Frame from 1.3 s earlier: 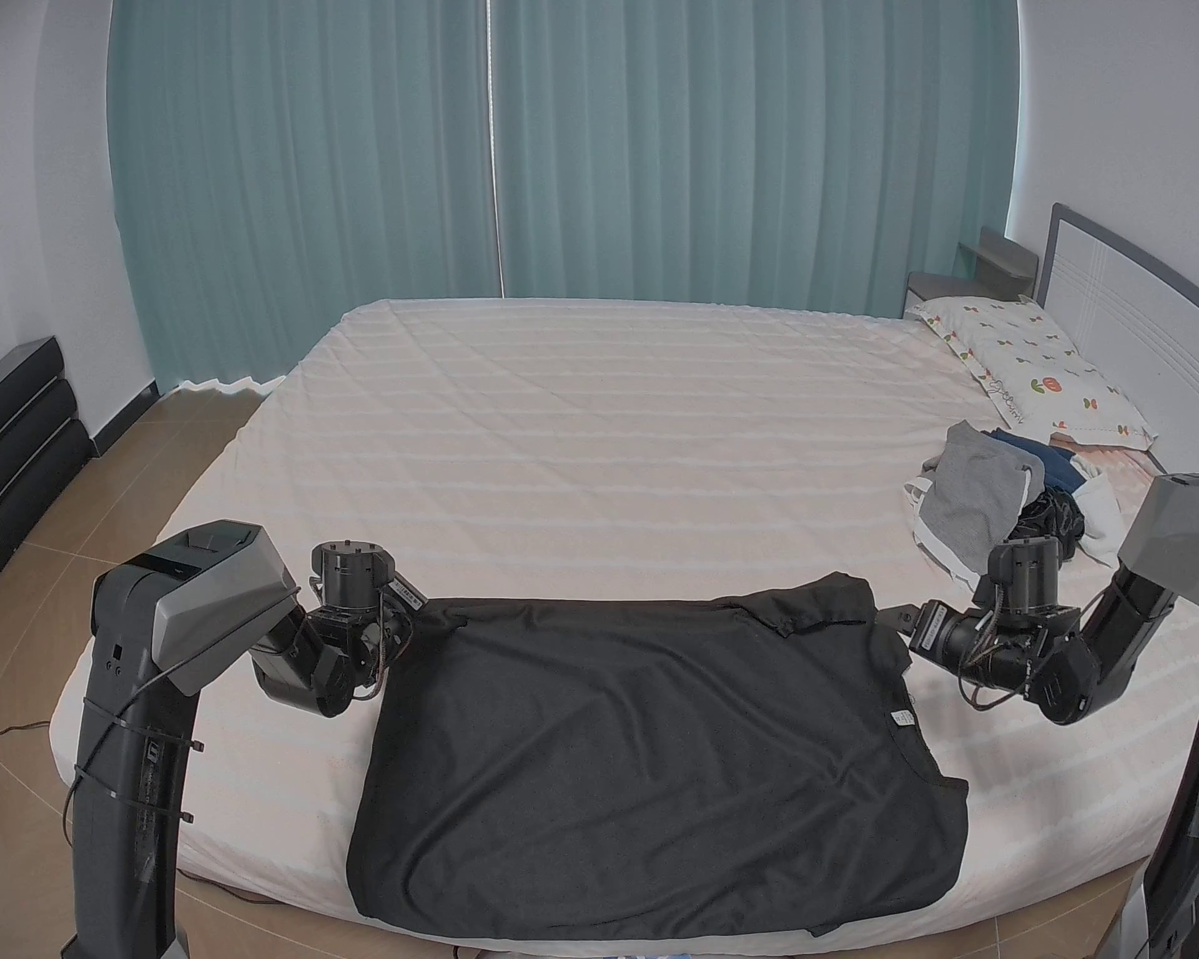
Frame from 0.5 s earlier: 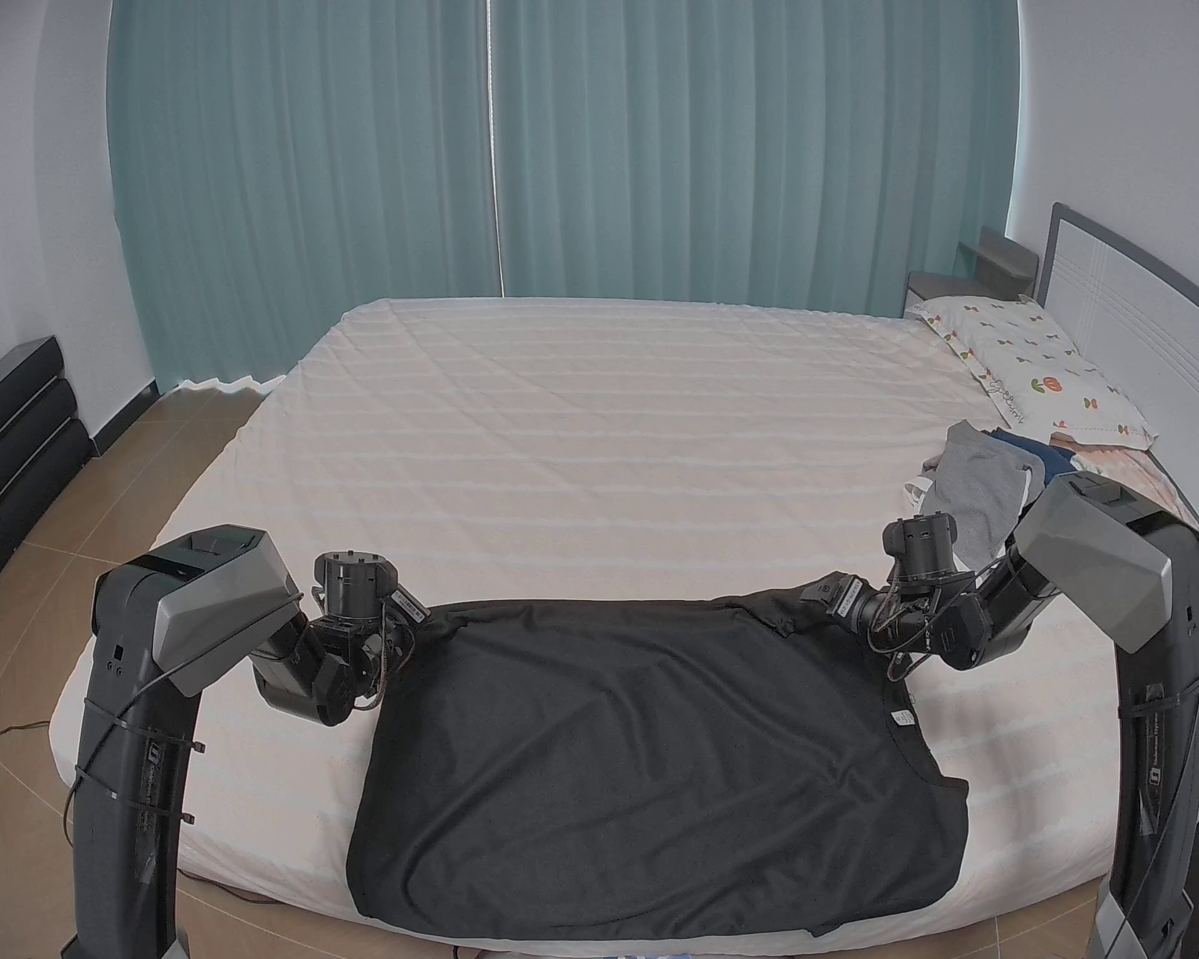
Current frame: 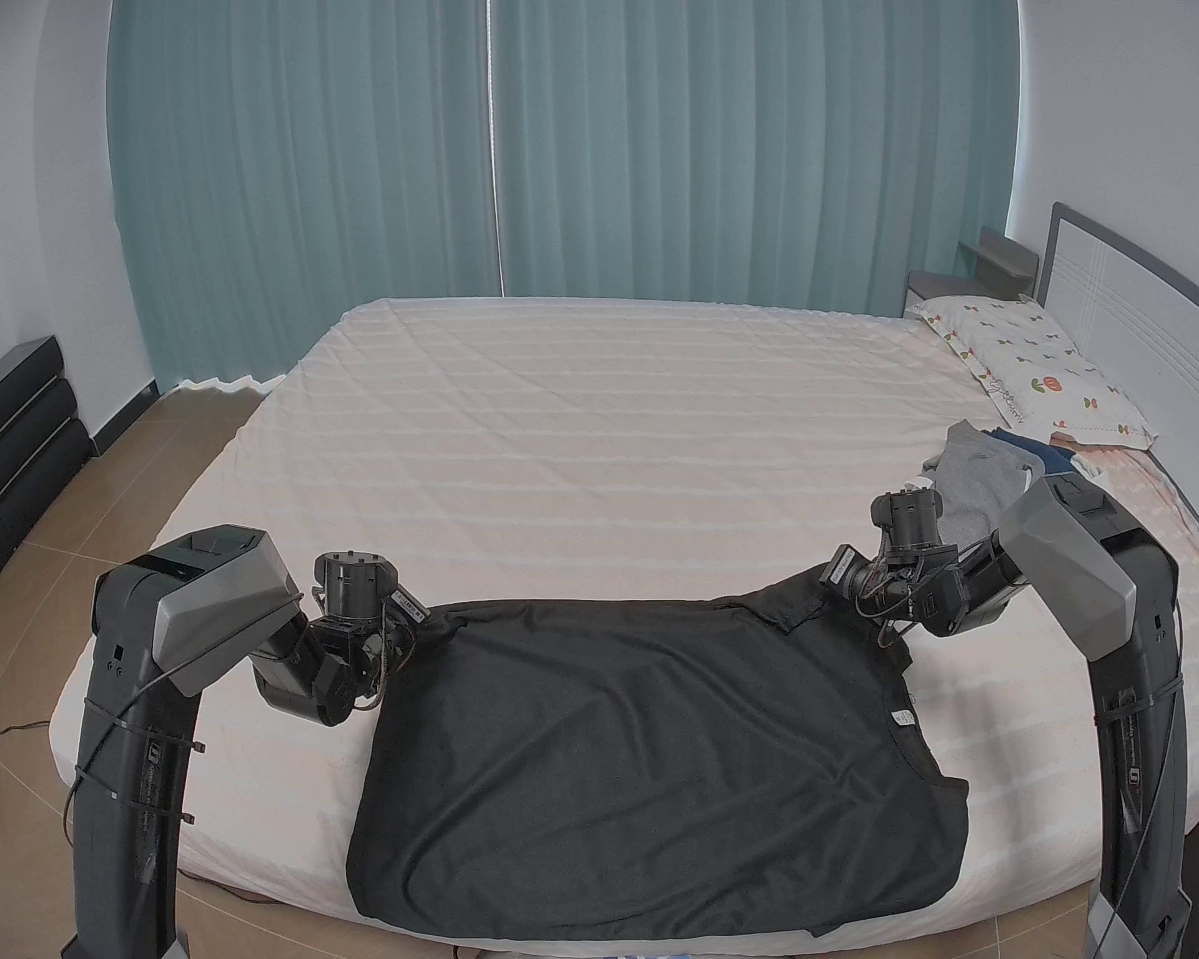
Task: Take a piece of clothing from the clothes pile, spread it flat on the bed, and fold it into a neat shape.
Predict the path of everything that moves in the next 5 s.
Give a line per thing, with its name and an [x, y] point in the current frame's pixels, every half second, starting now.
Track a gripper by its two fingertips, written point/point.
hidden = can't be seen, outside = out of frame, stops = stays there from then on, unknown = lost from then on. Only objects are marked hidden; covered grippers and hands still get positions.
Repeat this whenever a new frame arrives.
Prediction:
black T-shirt: [654, 768] [655, 766] [656, 764] [658, 762] [658, 762] [658, 762] [658, 762] [658, 762] [658, 762] [659, 754] [660, 744]
robot's left gripper: [402, 615]/[405, 612] [402, 615]/[405, 612] [402, 614]/[405, 611] [402, 615]/[405, 612] [403, 616]/[406, 613] [404, 618]/[407, 615] [403, 618]/[406, 615] [403, 619]/[405, 616] [403, 619]/[406, 616] [403, 617]/[406, 615] [400, 591]/[402, 588]
robot's right gripper: [833, 579]/[836, 581] [842, 495]/[845, 497] [830, 488]/[852, 510] [801, 523]/[853, 564] [774, 545]/[832, 582] [753, 567]/[810, 600] [736, 467]/[785, 511] [770, 494]/[825, 528] [842, 528]/[895, 557] [847, 565]/[874, 579] [879, 533]/[882, 534]

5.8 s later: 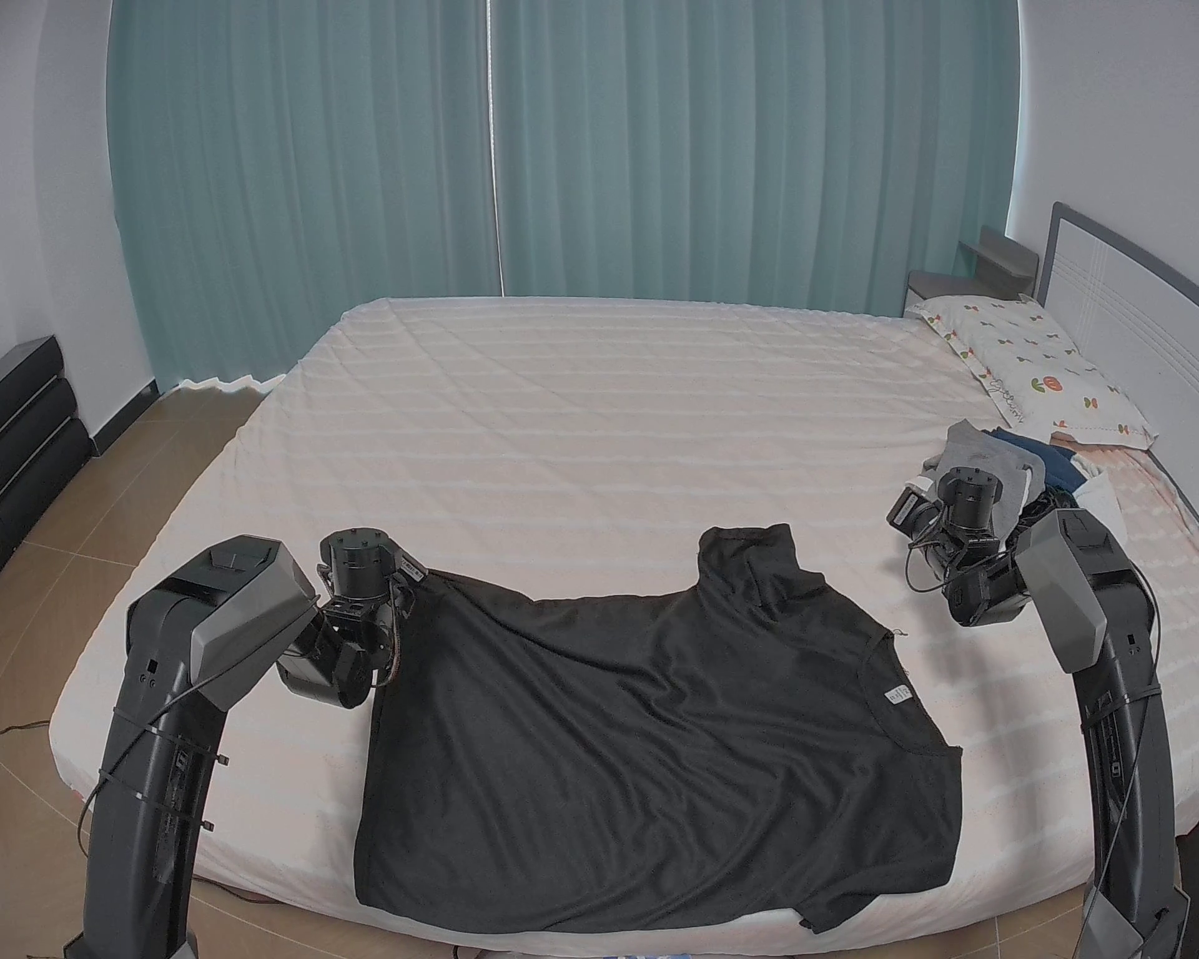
black T-shirt: [659, 757] [659, 757] [659, 757] [659, 757] [659, 757] [659, 757] [659, 757] [658, 748] [658, 713] stops
robot's left gripper: [393, 565]/[395, 562] [396, 572]/[398, 569] [396, 575]/[399, 572] [396, 575]/[399, 573] [395, 575]/[397, 573] [393, 580]/[396, 578] [396, 572]/[399, 570] [389, 564]/[392, 562] [384, 525]/[387, 523] [392, 541]/[395, 539] [399, 562]/[409, 556]
robot's right gripper: [910, 496]/[913, 498] [878, 529]/[887, 534] [795, 544]/[850, 566] [812, 556]/[821, 560] [855, 535]/[858, 537] [805, 543]/[861, 566] [781, 558]/[838, 574] [831, 550]/[835, 551] [876, 519]/[880, 521] [875, 516]/[878, 518] [851, 535]/[879, 548]

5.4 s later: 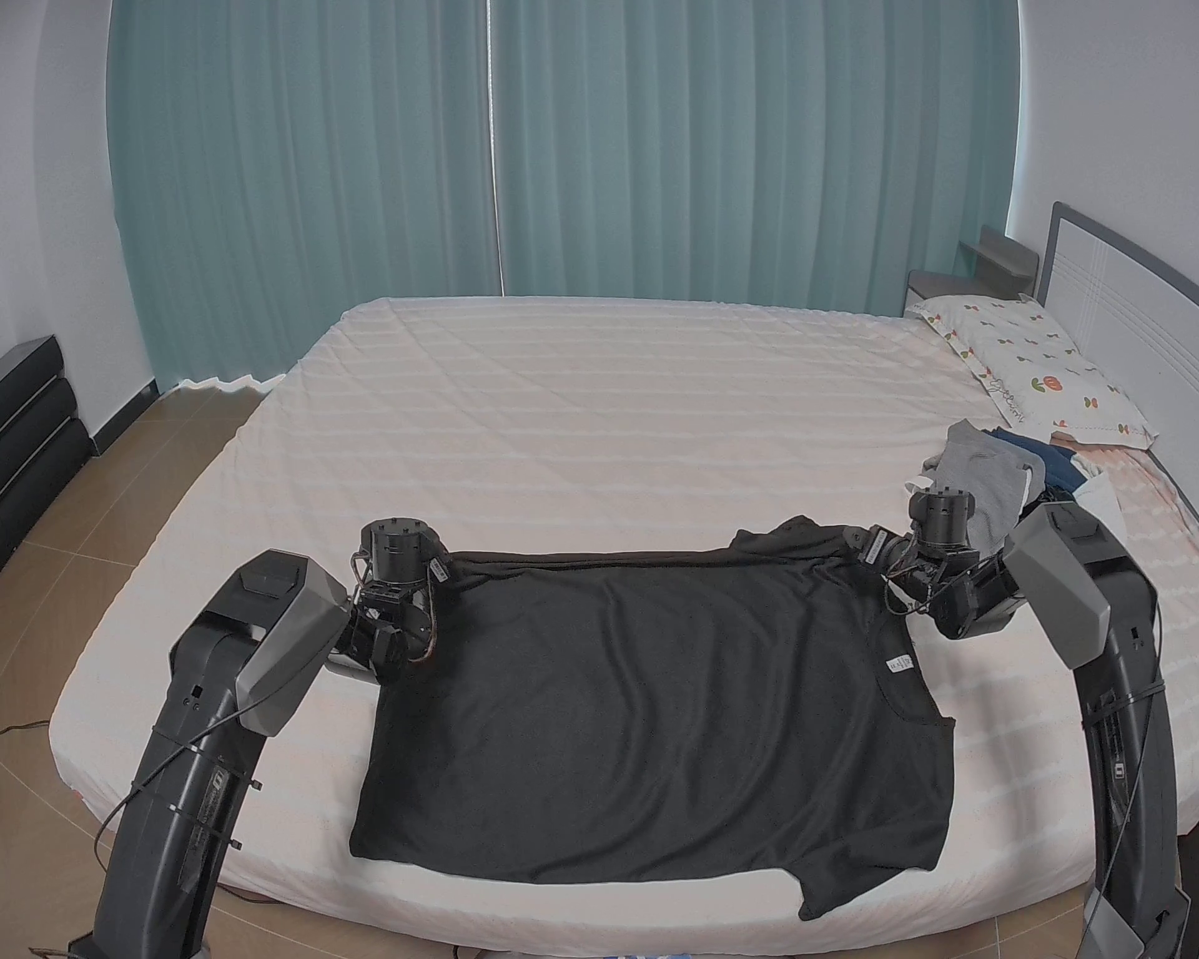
black T-shirt: [659, 717] [659, 717] [659, 717] [659, 717] [659, 709] [659, 677] [659, 667] stops
robot's left gripper: [371, 577]/[429, 541] [345, 575]/[408, 536] [321, 653]/[385, 604] [316, 716]/[371, 651] [338, 769]/[390, 705] [348, 795]/[404, 740] [358, 790]/[418, 742] [356, 785]/[415, 737] [372, 769]/[375, 767] [353, 755]/[356, 752] [349, 747]/[352, 744]
robot's right gripper: [855, 527]/[908, 554] [894, 562]/[948, 597] [918, 665]/[975, 704] [872, 692]/[926, 732] [856, 725]/[913, 758] [858, 750]/[915, 780] [876, 754]/[933, 783] [882, 757]/[939, 785] [886, 771]/[946, 792] [898, 772]/[958, 792] [911, 750]/[922, 754]

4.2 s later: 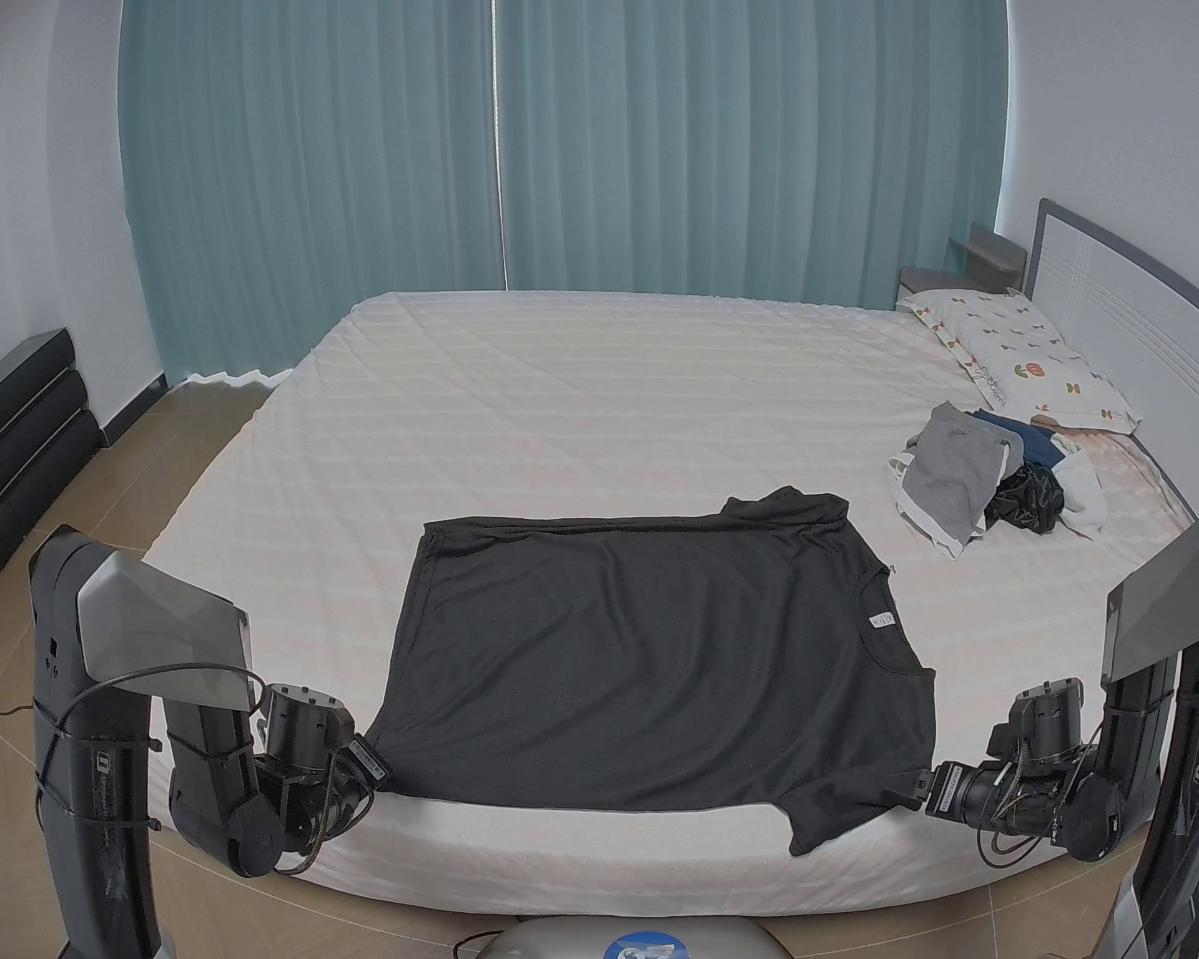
black T-shirt: [658, 667] [658, 664] [655, 659] [649, 648] [646, 640] [646, 639] [646, 639] [646, 639] [654, 646] [662, 679] [663, 693]
robot's left gripper: [363, 767]/[366, 764] [350, 748]/[352, 745] [349, 747]/[352, 744] [350, 730]/[353, 727] [347, 723]/[350, 720] [347, 724]/[350, 721] [347, 725]/[349, 721] [347, 725]/[350, 722] [342, 733]/[345, 730] [330, 794]/[334, 792] [342, 836]/[346, 835]
robot's right gripper: [893, 776]/[954, 794] [893, 763]/[952, 783] [915, 727]/[918, 728] [896, 662]/[899, 663] [869, 631]/[872, 633] [851, 630]/[906, 652] [858, 687]/[914, 700] [843, 722]/[866, 724] [895, 746]/[898, 746] [948, 789]/[952, 788] [952, 815]/[956, 814]

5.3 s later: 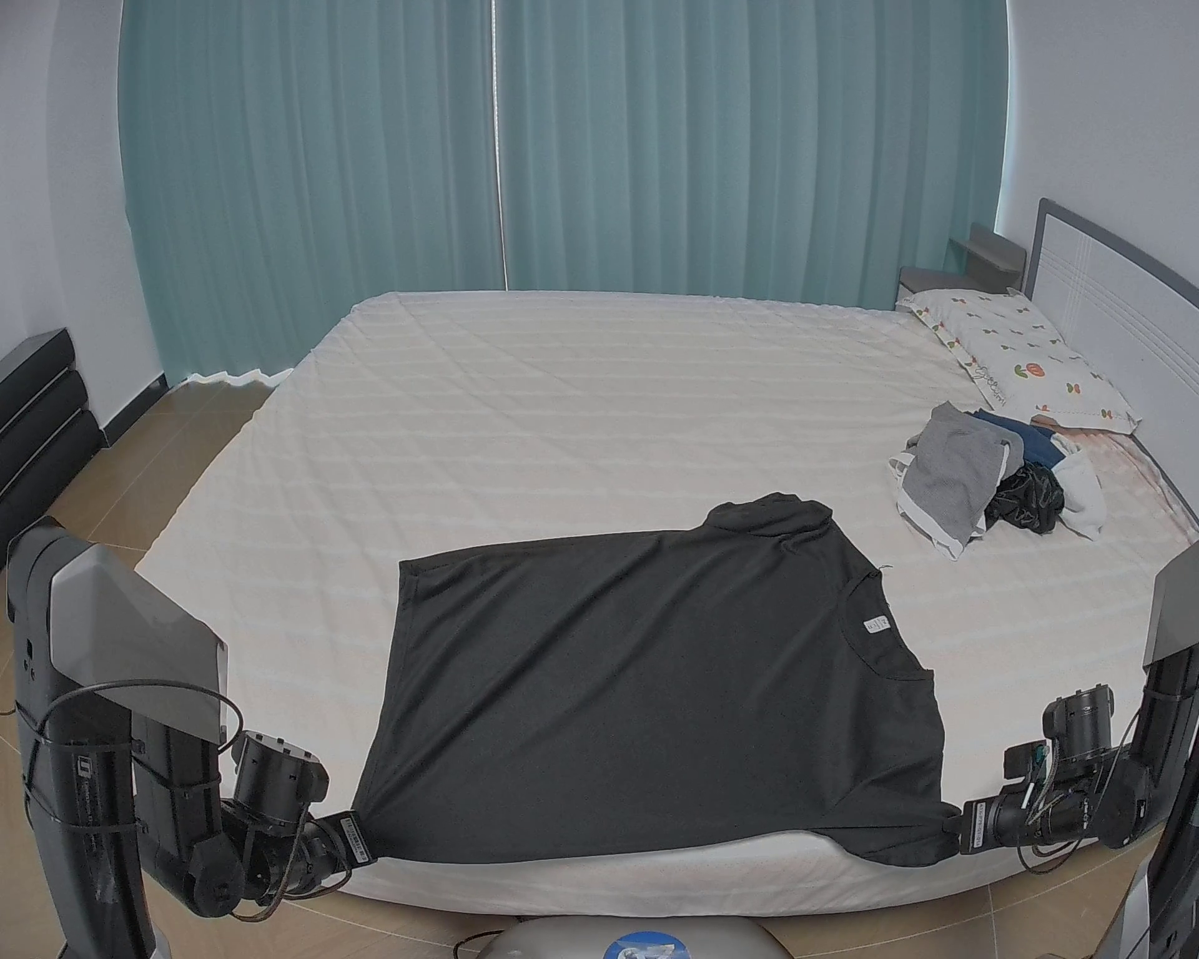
robot's left gripper: [348, 839]/[353, 838] [319, 838]/[392, 813] [312, 799]/[381, 770] [309, 793]/[376, 762] [311, 795]/[377, 762] [338, 817]/[403, 783] [354, 829]/[421, 797] [358, 831]/[425, 800] [352, 836]/[421, 808] [350, 842]/[421, 819] [355, 818]/[415, 795]
robot's right gripper: [951, 818]/[955, 817] [915, 788]/[978, 783] [914, 742]/[966, 774] [901, 748]/[954, 778] stops

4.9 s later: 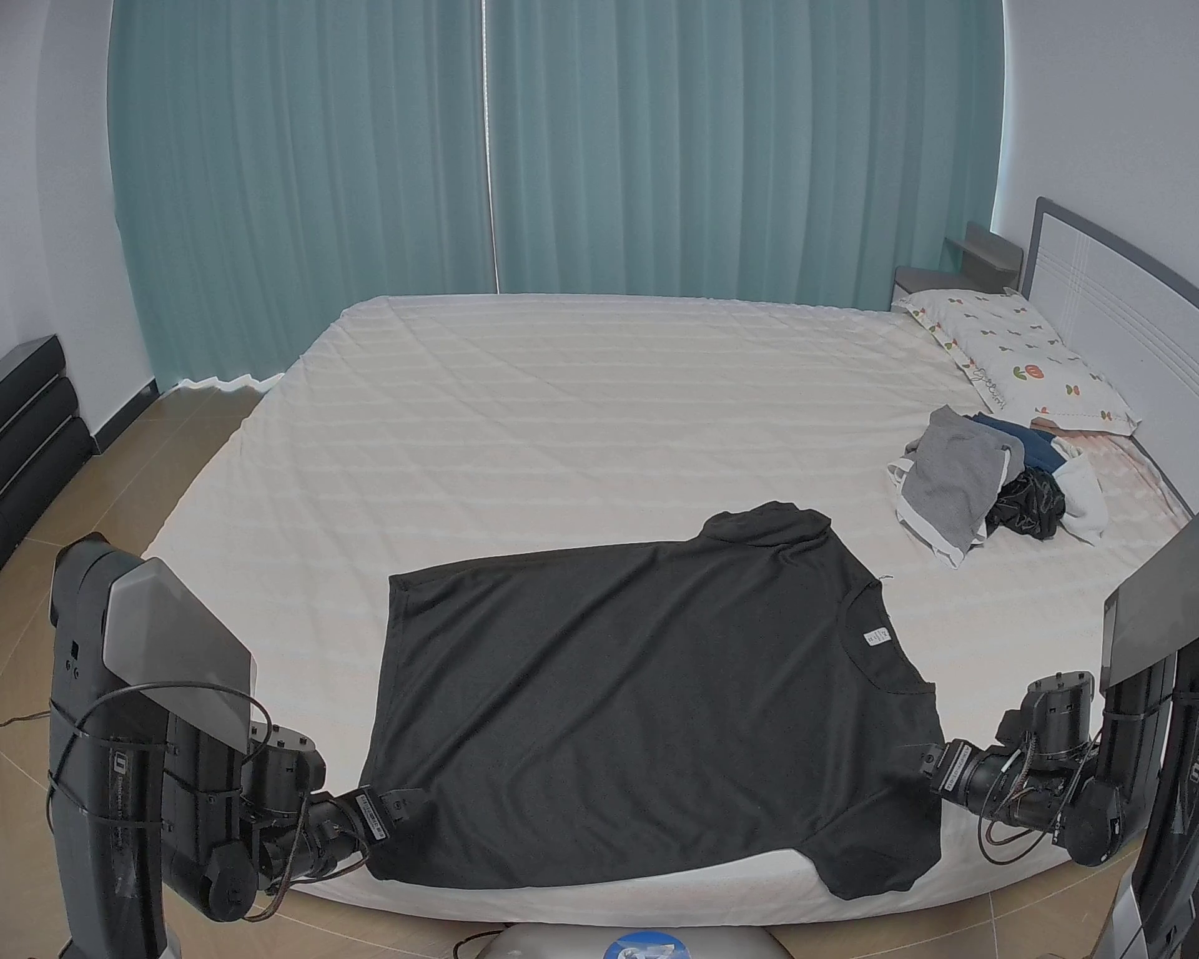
robot's left gripper: [352, 821]/[420, 795] [368, 796]/[371, 794] [356, 751]/[359, 749] [334, 774]/[391, 739] [340, 806]/[399, 783] [352, 815]/[413, 795] [353, 812]/[415, 791] [379, 808]/[383, 806] [365, 801]/[368, 799] [359, 774]/[362, 771] [359, 772]/[361, 769]
robot's right gripper: [897, 748]/[951, 778] [897, 749]/[951, 778] [897, 748]/[951, 778] [897, 749]/[951, 779] [894, 751]/[949, 780] [887, 753]/[941, 783] [886, 753]/[941, 783] [887, 754]/[941, 784] [908, 735]/[962, 767] [913, 754]/[970, 773] [917, 740]/[919, 741]

